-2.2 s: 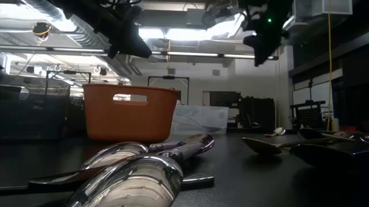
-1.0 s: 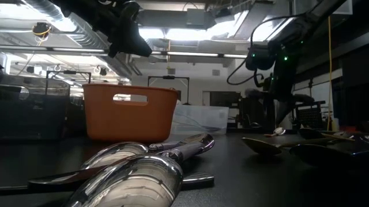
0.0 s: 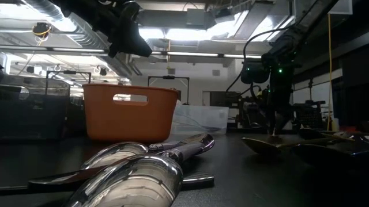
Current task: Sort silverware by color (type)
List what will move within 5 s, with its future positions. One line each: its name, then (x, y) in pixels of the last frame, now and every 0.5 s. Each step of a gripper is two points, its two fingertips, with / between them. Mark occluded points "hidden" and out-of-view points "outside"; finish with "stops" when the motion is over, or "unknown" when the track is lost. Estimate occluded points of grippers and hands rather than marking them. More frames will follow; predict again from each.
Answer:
wooden-handled silver spoon: (275, 133) (272, 133) (272, 133) (262, 126) (251, 98) (217, 55) (212, 32) (205, 11) (205, 9) (207, 13) (211, 9)
robot's left gripper: (149, 55)/(151, 53) (149, 55)/(151, 53) (149, 55)/(151, 53) (149, 55)/(151, 53) (149, 55)/(151, 53) (150, 54)/(151, 51) (152, 48)/(153, 44) (175, 30)/(176, 24) (187, 37)/(189, 29) (190, 44)/(192, 36) (189, 37)/(191, 28)
robot's right gripper: (273, 137)/(276, 137) (273, 136)/(273, 136) (272, 134)/(273, 134) (263, 127)/(263, 127) (255, 97)/(255, 97) (221, 59)/(221, 59) (217, 37)/(217, 37) (202, 8)/(202, 8) (205, 5)/(205, 5) (207, 20)/(206, 20) outside

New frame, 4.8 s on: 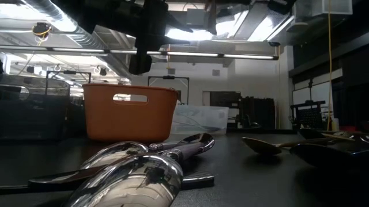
wooden-handled silver spoon: (211, 10) (212, 7) (212, 6) (207, 2) (192, 1) (185, 1) (180, 2) (182, 2) (184, 2) (185, 4) (176, 6)
robot's left gripper: (189, 41)/(191, 33) (187, 28)/(187, 19) (191, 26)/(189, 24) (192, 10)/(188, 12) outside outside outside outside (190, 0)/(190, 0) (192, 12)/(192, 12) (177, 25)/(177, 25)

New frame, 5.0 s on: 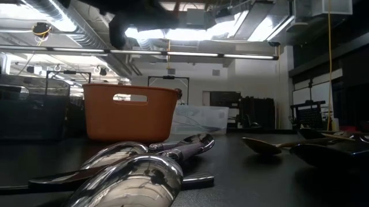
wooden-handled silver spoon: (176, 6) (138, 28) (111, 63) (87, 73) (67, 83) (59, 89) (62, 93) (63, 103) hidden hidden hidden
robot's left gripper: (177, 25)/(177, 25) (124, 49)/(124, 49) (100, 63)/(100, 63) (78, 68)/(78, 69) (63, 79)/(63, 79) (57, 84)/(57, 84) (67, 88)/(67, 88) (68, 89)/(64, 90) (68, 86)/(64, 87) (70, 87)/(67, 89) (105, 85)/(103, 87)
robot's right gripper: outside outside outside outside outside outside outside outside outside outside (249, 12)/(241, 14)

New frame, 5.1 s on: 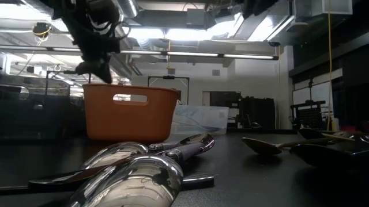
gold spoon: (290, 144) (290, 144) (290, 144) (290, 144) (290, 144) (290, 144) (286, 144) (278, 135) (242, 91) (189, 44) (173, 43)
robot's left gripper: (112, 81)/(111, 83) (137, 66)/(136, 67) (139, 62)/(138, 63) (138, 63)/(138, 63) (138, 63)/(138, 63) (138, 63)/(138, 63) (138, 63)/(138, 63) (138, 63)/(138, 63) (142, 58)/(143, 56) (153, 34)/(154, 30) (158, 40)/(160, 34)
robot's right gripper: (254, 15)/(245, 18) (264, 40)/(257, 43) (276, 69)/(268, 74) (318, 106)/(305, 110) (325, 126)/(312, 127) (331, 145)/(317, 145) (324, 150)/(313, 149) (316, 148)/(315, 147) (260, 97)/(259, 97) (206, 50)/(205, 49) (192, 58)/(192, 57)

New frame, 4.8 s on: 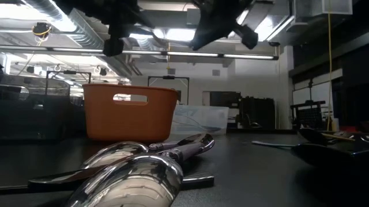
gold spoon: (172, 42) (175, 45) (171, 45) (167, 44) (163, 43) (164, 43) (166, 60) (148, 85) (137, 101) hidden hidden
robot's left gripper: (152, 33)/(154, 28) (169, 54)/(171, 48) (177, 48)/(179, 42) (177, 46)/(179, 39) (176, 46)/(177, 45) (177, 47)/(177, 46) (180, 64)/(180, 63) (161, 89)/(162, 89) (140, 106)/(141, 105) (130, 111)/(133, 110) (130, 111)/(133, 110)
robot's right gripper: (192, 49)/(192, 49) (190, 55)/(190, 55) (189, 54)/(189, 54) (181, 47)/(181, 47) (182, 47)/(182, 46) (183, 48)/(180, 45) (200, 48)/(195, 42) (213, 47)/(209, 43) stops

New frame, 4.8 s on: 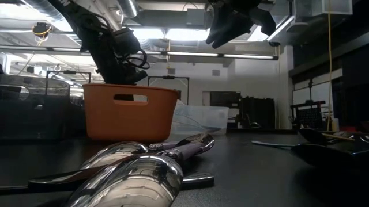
dark blue spoon: (346, 156) (346, 156) (346, 156) (346, 156) (346, 156) (346, 156) (346, 156) (346, 156) (332, 154) (317, 152) (324, 154)
robot's right gripper: (213, 47)/(208, 44) (213, 47)/(209, 44) (219, 44)/(216, 47) (266, 57)/(260, 63) (319, 50)/(301, 60) (357, 97)/(331, 103) (366, 142)/(342, 141) (362, 146)/(338, 145) (365, 168)/(339, 164) (364, 168)/(339, 164) (353, 167)/(351, 167)

